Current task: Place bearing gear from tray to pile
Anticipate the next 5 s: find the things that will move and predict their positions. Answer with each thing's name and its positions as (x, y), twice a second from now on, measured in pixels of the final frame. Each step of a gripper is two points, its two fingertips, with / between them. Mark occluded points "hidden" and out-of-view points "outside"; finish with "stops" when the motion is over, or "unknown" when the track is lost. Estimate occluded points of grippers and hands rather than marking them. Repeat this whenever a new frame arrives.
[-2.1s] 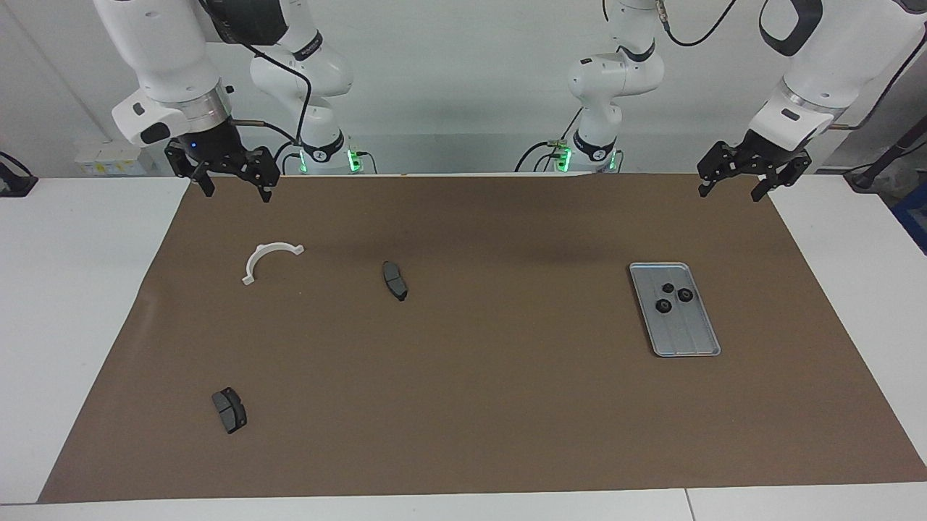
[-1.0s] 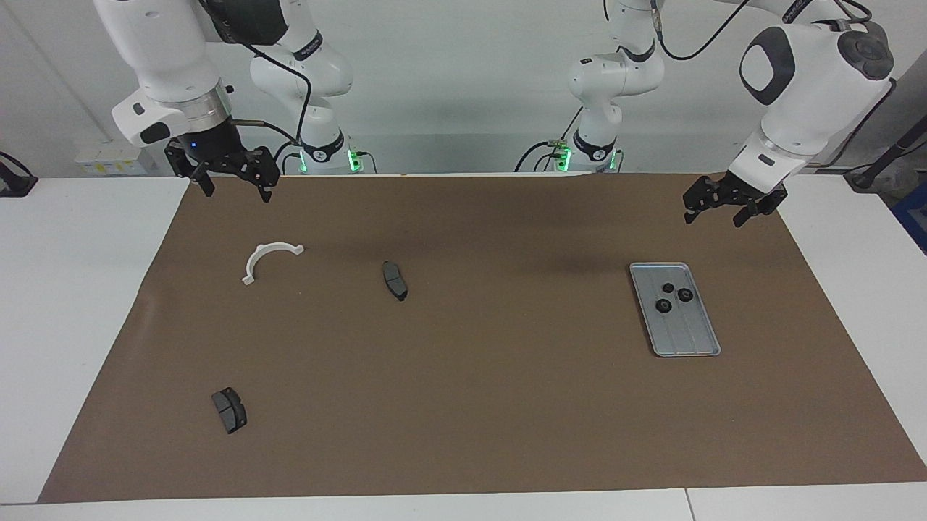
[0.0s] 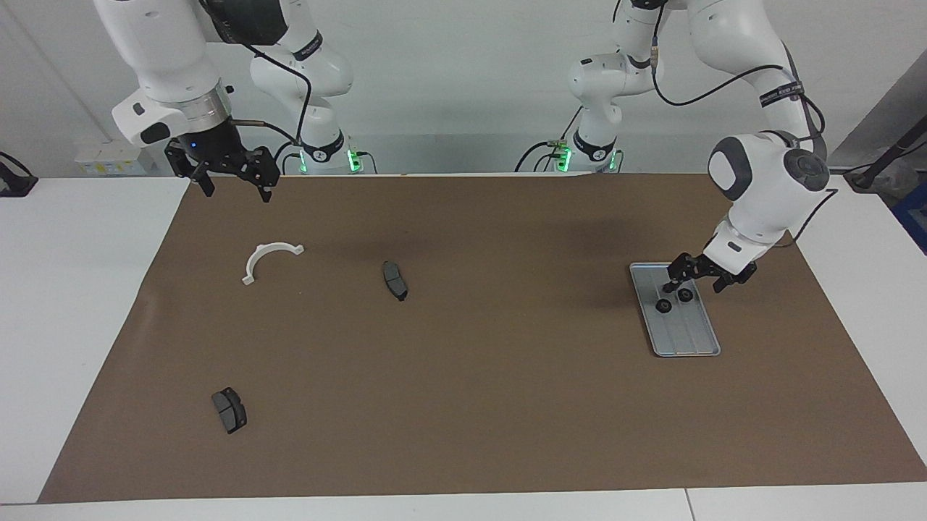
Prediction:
black bearing gear: (663, 305) (663, 305) (663, 305) (663, 305) (663, 305) (661, 306) (643, 307) (596, 307) (531, 300) (496, 294) (488, 295)
robot's left gripper: (676, 288)/(716, 290) (672, 314)/(711, 315) (658, 310)/(696, 312) (656, 311)/(686, 313) (659, 310)/(679, 311) (661, 309)/(675, 311) (646, 314)/(661, 314) (595, 313)/(609, 311) (529, 306)/(543, 303) (486, 293)/(501, 290) (486, 298)/(519, 289)

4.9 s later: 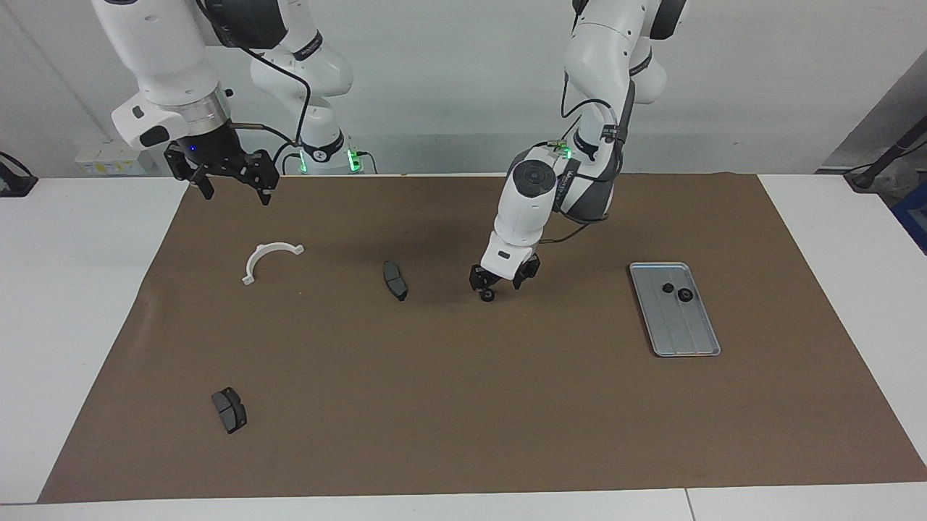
black bearing gear: (488, 295) (488, 295) (488, 295) (488, 295) (488, 295) (488, 295) (488, 295) (448, 296) (399, 297) (368, 279) (343, 277)
robot's left gripper: (483, 296)/(514, 288) (555, 308)/(590, 297) (632, 294)/(670, 292) (658, 286)/(689, 281) (657, 288)/(683, 273) (655, 297)/(673, 280) (659, 295)/(674, 280) (659, 293)/(672, 281) stops
robot's right gripper: (212, 196)/(264, 201) (294, 224)/(344, 223) (394, 262)/(437, 262) (445, 280)/(485, 283) (463, 299)/(502, 301) (469, 294)/(502, 295) (481, 298)/(495, 299) (467, 306)/(481, 308) (391, 300)/(405, 302) (358, 280)/(372, 281) (333, 277)/(347, 278)

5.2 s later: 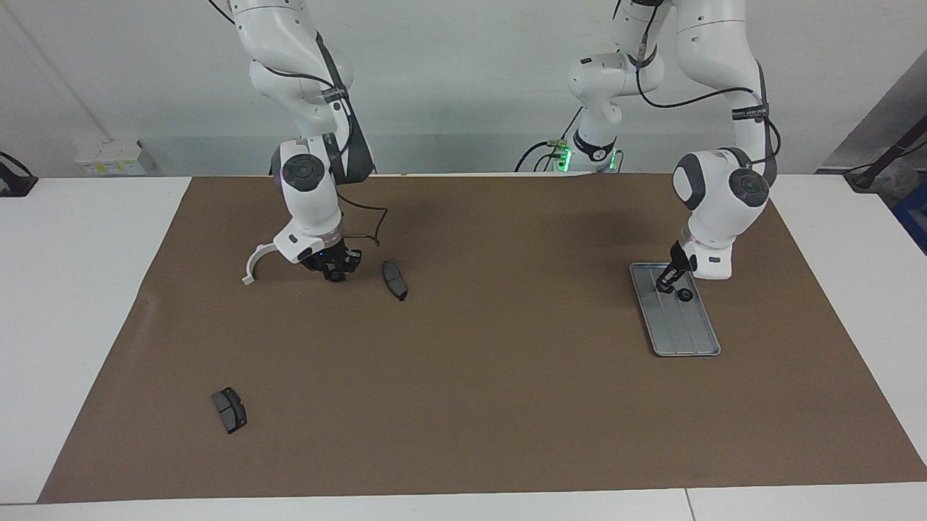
small black bearing gear: (668, 288) (670, 290) (662, 294) (615, 294) (545, 291) (505, 292) stops
robot's left gripper: (661, 290)/(666, 285) (661, 290)/(666, 285) (673, 297)/(678, 292) (611, 295)/(619, 292) (538, 291)/(546, 289) (495, 287)/(512, 284) (521, 298)/(556, 289) (615, 291)/(650, 283) (679, 291)/(710, 286) (677, 301)/(703, 296) (677, 301)/(698, 297)
robot's right gripper: (328, 277)/(342, 278) (314, 277)/(352, 278) (306, 288)/(348, 289) (291, 283)/(336, 286) (272, 264)/(320, 268) (268, 243)/(316, 247) (298, 243)/(347, 244) (385, 259)/(431, 260) (439, 278)/(482, 281) (476, 291)/(516, 293) (487, 292)/(521, 292)

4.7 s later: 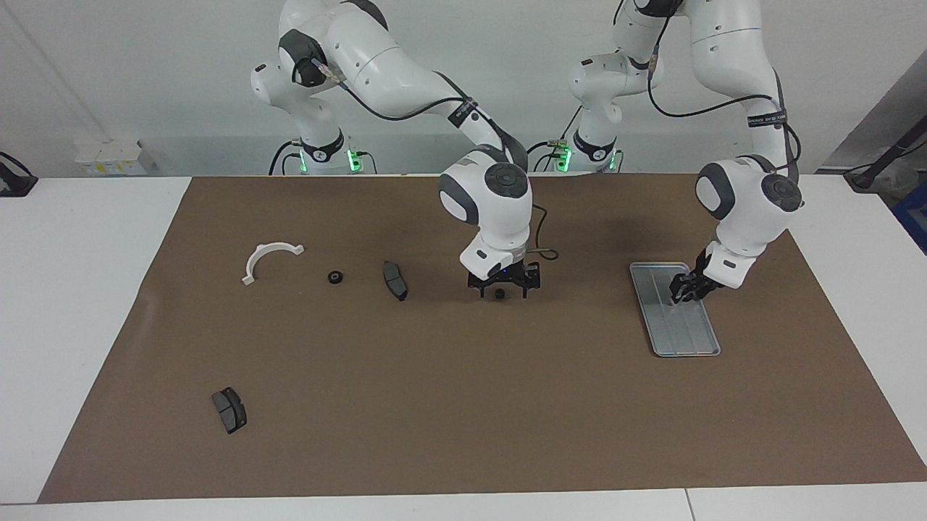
small black bearing gear: (500, 294) (500, 294) (500, 294) (500, 294) (465, 316) (385, 349) (345, 364) (337, 372) stops
black bearing gear: (685, 295) (685, 295) (685, 295) (680, 295) (671, 293) (606, 289) (538, 289) (501, 292) stops
robot's left gripper: (677, 302)/(700, 297) (677, 301)/(696, 296) (677, 299)/(690, 297) (675, 299)/(688, 296) (671, 296)/(684, 293) (604, 294)/(618, 290) (537, 290)/(551, 286) (490, 292)/(504, 289) (489, 296)/(525, 288) (597, 270)/(635, 261) (700, 250)/(743, 246)
robot's right gripper: (483, 295)/(522, 296) (488, 292)/(518, 292) (490, 294)/(514, 294) (494, 295)/(505, 295) (464, 315)/(474, 317) (375, 351)/(386, 353) (333, 365)/(343, 367) (316, 367)/(345, 374) (335, 342)/(378, 350) (410, 314)/(452, 322) (470, 299)/(509, 304)

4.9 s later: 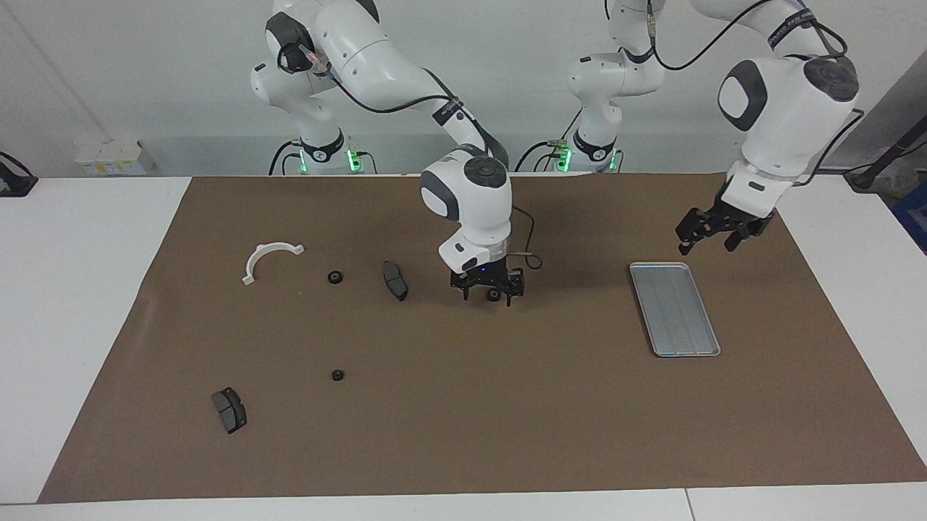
black bearing gear: (494, 294) (494, 294) (494, 294) (493, 294) (492, 296) (456, 310) (375, 317) (305, 321) (280, 325) (268, 327) (267, 329)
robot's left gripper: (686, 252)/(728, 248) (724, 245)/(769, 241) (704, 234)/(751, 231) (694, 227)/(741, 224) (693, 227)/(740, 223) (693, 227)/(740, 223) (690, 228)/(736, 224) (683, 228)/(727, 226) stops
robot's right gripper: (467, 299)/(506, 304) (476, 297)/(513, 302) (482, 293)/(506, 295) (485, 294)/(501, 296) (484, 298)/(498, 300) (466, 309)/(480, 312) (357, 315)/(373, 318) (291, 323)/(307, 324) (269, 325)/(285, 325) (258, 327)/(274, 328) (242, 325)/(283, 327)

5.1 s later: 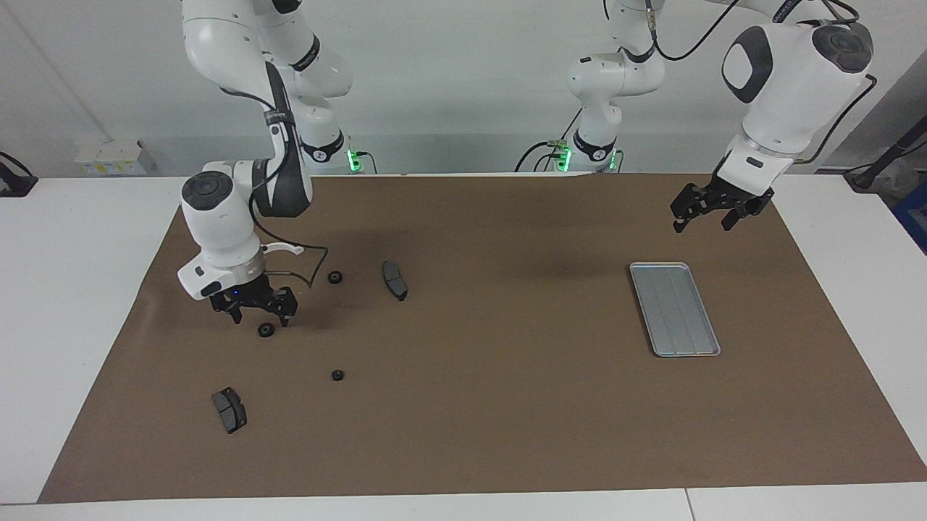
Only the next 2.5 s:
robot's right gripper: (240, 320)/(283, 323) (252, 270)/(300, 274) (232, 225)/(284, 230) (223, 220)/(277, 225) (216, 204)/(271, 208) (213, 189)/(266, 194)

